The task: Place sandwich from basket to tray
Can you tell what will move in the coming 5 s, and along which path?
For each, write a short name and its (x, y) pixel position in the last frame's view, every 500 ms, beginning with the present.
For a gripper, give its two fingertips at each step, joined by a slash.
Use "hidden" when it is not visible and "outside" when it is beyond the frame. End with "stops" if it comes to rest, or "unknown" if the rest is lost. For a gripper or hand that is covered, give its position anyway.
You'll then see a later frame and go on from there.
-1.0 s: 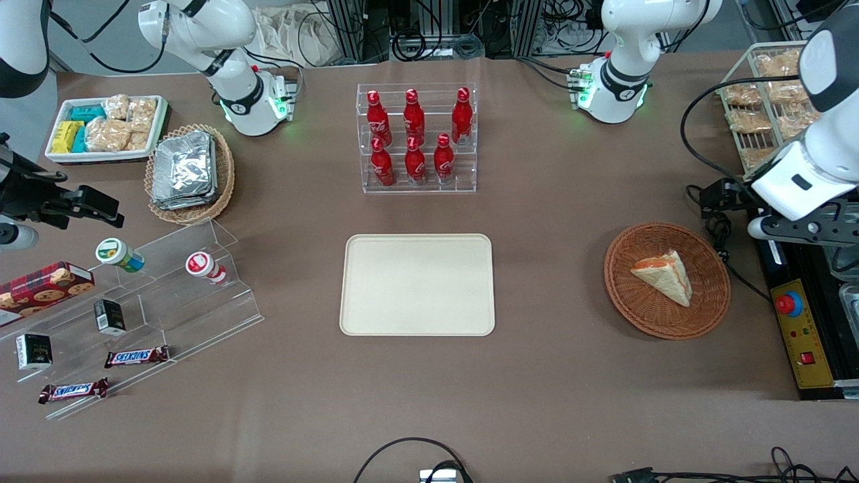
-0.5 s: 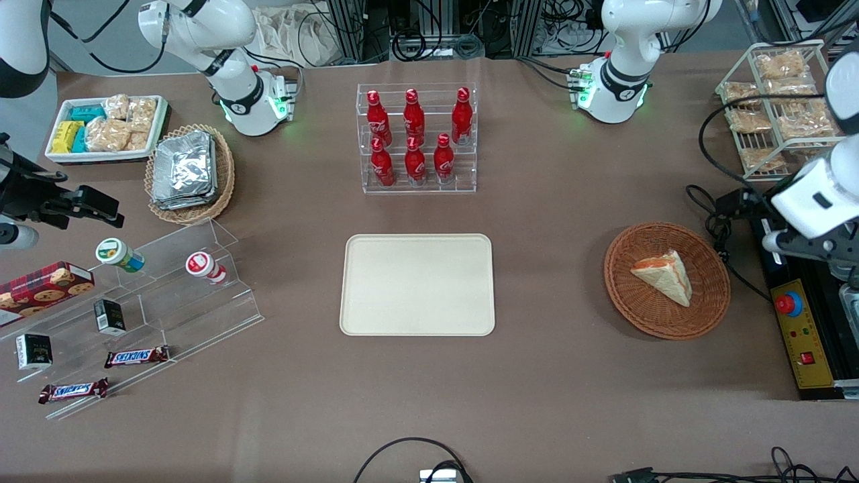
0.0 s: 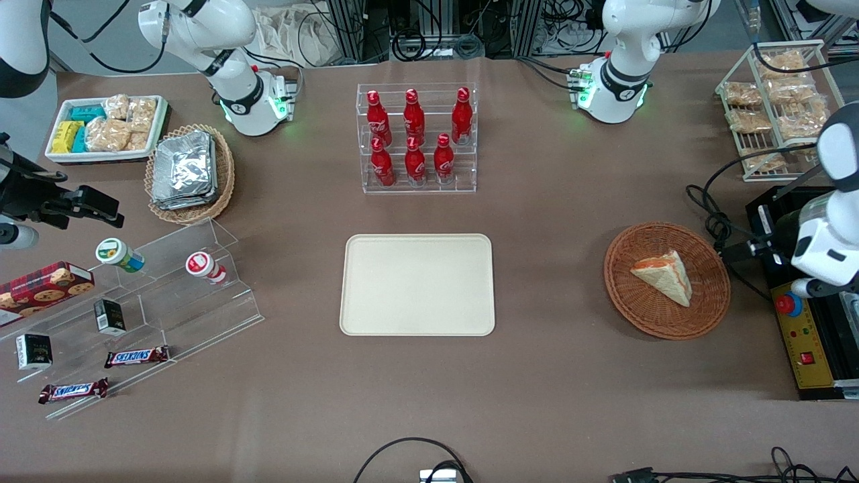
triangular sandwich: (666, 276) (666, 276) (666, 276) (668, 276) (672, 275) (676, 274) (597, 279) (516, 284) (467, 285) stops
gripper: (726, 257)/(769, 245) (685, 283)/(716, 262) (670, 276)/(699, 255) (660, 278)/(684, 255) (652, 277)/(662, 267) (669, 267)/(677, 261) (582, 261)/(593, 259) (483, 271)/(492, 271) (464, 269)/(481, 271) (465, 273)/(502, 275) (540, 241)/(585, 240)

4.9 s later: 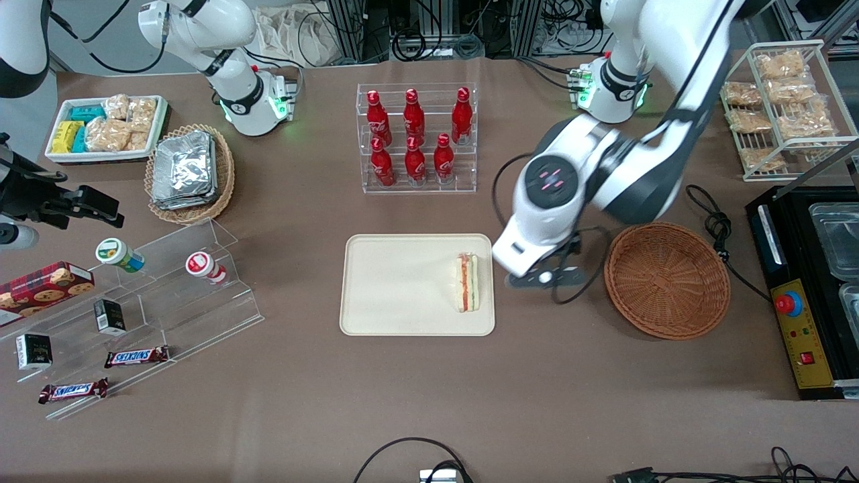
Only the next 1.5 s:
gripper: (516, 258)/(560, 256) (618, 205)/(669, 206) (657, 215)/(709, 217) (664, 246)/(717, 246)

